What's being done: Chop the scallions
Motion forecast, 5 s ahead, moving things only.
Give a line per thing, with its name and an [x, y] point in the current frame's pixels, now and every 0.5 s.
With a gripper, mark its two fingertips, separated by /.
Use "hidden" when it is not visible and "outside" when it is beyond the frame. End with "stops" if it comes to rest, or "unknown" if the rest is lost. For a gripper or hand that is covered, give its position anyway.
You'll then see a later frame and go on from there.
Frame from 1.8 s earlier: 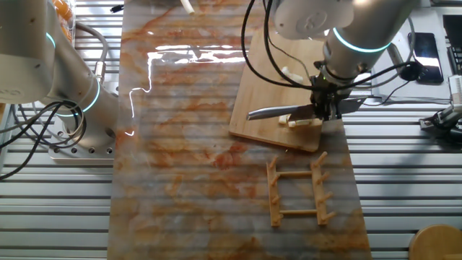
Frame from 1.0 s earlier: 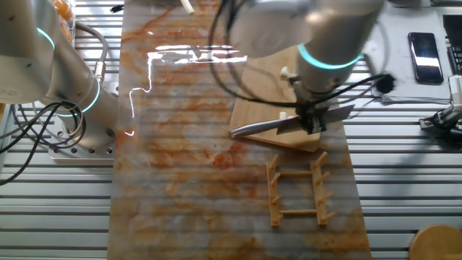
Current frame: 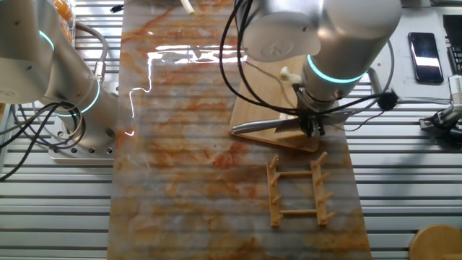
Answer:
steel cleaver: [296, 123] [296, 117] [295, 111] [295, 105] [295, 97] [295, 89] [295, 84] [295, 78] [295, 73] [295, 65] [296, 58]
white scallion piece: [283, 117] hidden hidden hidden hidden hidden hidden hidden [276, 84] stops
white scallion piece: [291, 119] hidden hidden hidden hidden hidden hidden hidden [285, 84] stops
gripper: [302, 127]/[302, 127] [303, 123]/[303, 123] [302, 117]/[302, 117] [301, 110]/[302, 110] [300, 103]/[301, 103] [298, 91]/[298, 91] [297, 85]/[297, 85] [298, 81]/[298, 82] [300, 78]/[301, 78] [304, 66]/[304, 66] [302, 63]/[302, 63]

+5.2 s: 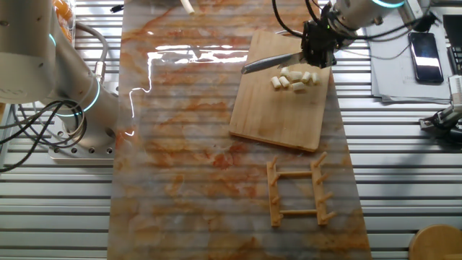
steel cleaver: [296, 58] [296, 57] [297, 56] [298, 55] [297, 58] [296, 73] [294, 88] [295, 97] [296, 103] [304, 123] [321, 152]
gripper: [301, 61]/[301, 62] [301, 61]/[301, 61] [301, 62]/[301, 62] [303, 64]/[303, 64] [299, 65]/[299, 65] [290, 86]/[290, 87] [298, 103]/[298, 104] [302, 94]/[302, 94] [300, 94]/[300, 94] [308, 131]/[308, 132] [329, 162]/[329, 162]

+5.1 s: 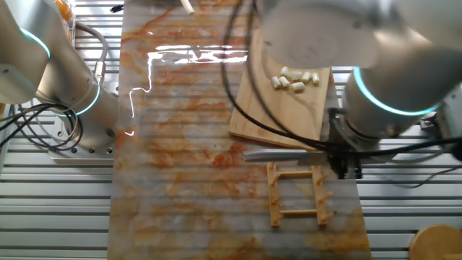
steel cleaver: [324, 157] [325, 157] [310, 156] [303, 154] [296, 158] [292, 157] [289, 161] [286, 164] [284, 166] stops
gripper: [331, 162]/[331, 163] [334, 159]/[334, 160] [317, 159]/[317, 159] [309, 160]/[309, 160] [302, 165]/[302, 165] [299, 164]/[299, 164] [292, 167]/[292, 167] [292, 170]/[292, 170] [291, 170]/[291, 171] stops

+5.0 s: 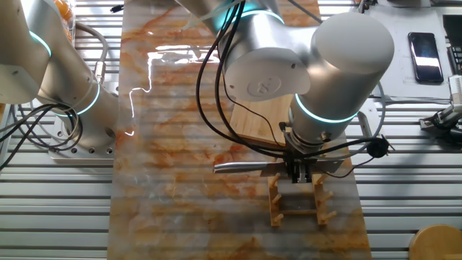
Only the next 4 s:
gripper: [289, 173]/[289, 174] [289, 174]/[289, 175] [292, 174]/[292, 175] [294, 174]/[294, 175] [294, 173]/[295, 180] [301, 169]/[303, 177] [309, 165]/[311, 173] [318, 153]/[320, 161] [328, 145]/[329, 148]

